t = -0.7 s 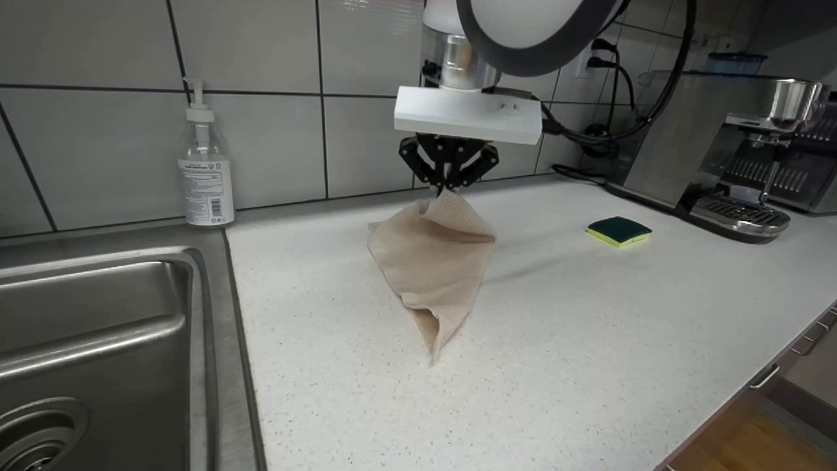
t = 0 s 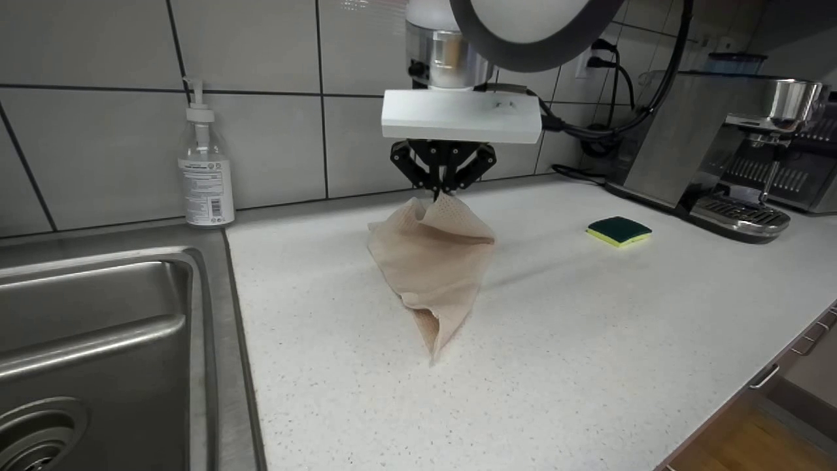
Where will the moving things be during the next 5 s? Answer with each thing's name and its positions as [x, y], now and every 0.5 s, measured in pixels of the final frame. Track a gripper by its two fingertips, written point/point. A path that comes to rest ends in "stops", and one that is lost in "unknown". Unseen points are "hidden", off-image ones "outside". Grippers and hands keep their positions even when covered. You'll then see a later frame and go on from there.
beige cloth towel: [432, 264] [431, 267] [429, 269] [428, 272] [428, 273] [429, 277] [428, 282] stops
gripper: [439, 208]/[437, 208] [437, 215]/[434, 215] [431, 223]/[428, 223] [434, 233]/[432, 234] [442, 234]/[439, 235] [441, 237]/[439, 237] [440, 241]/[436, 242] [464, 239]/[417, 245] [480, 231]/[404, 240] [494, 215]/[420, 222] [522, 199]/[451, 204]

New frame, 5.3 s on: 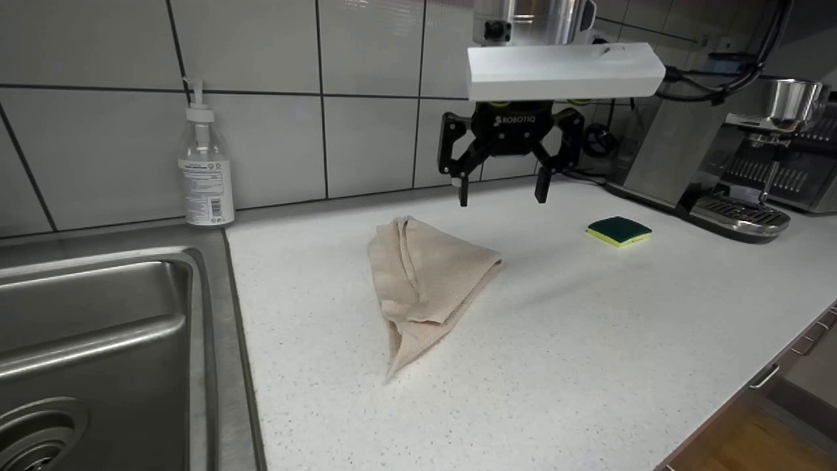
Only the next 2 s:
gripper: [534, 197]/[465, 203] [555, 195]/[491, 201] [572, 189]/[513, 191] [589, 184]/[540, 186] [591, 187]/[543, 190]

